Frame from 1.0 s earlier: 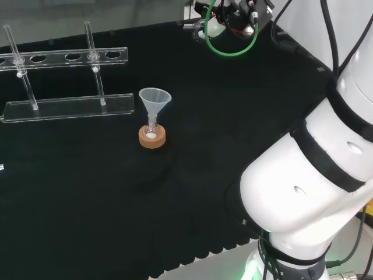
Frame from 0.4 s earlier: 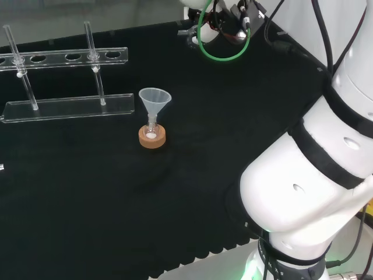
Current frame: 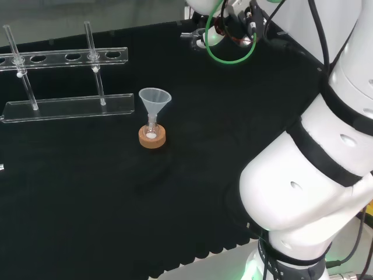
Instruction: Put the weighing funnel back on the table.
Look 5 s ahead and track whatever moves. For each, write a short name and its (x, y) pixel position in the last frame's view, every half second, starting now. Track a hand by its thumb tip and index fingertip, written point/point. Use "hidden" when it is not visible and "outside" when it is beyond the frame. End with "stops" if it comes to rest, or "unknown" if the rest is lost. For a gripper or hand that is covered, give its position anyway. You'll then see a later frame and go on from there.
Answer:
clear glass weighing funnel: (196, 36) (204, 50) (210, 57) (207, 67) (206, 76) (205, 83) (205, 89) (207, 96) (207, 103) (207, 106) (207, 109)
five-fingered robot hand: (194, 45)/(196, 31) (202, 59)/(205, 45) (207, 65)/(210, 52) (206, 76)/(208, 62) (204, 84)/(207, 70) (203, 91)/(207, 78) (203, 96)/(207, 84) (204, 103)/(208, 91) (205, 109)/(209, 96) (205, 109)/(209, 95) (205, 107)/(209, 90)

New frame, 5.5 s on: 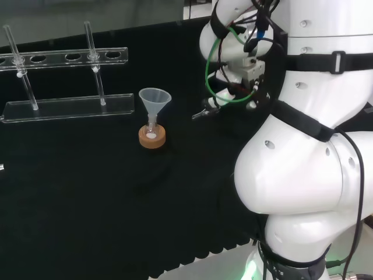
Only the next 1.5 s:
five-fingered robot hand: (205, 104)/(209, 85) (205, 83)/(209, 61) (199, 71)/(201, 50) (193, 72)/(196, 51)

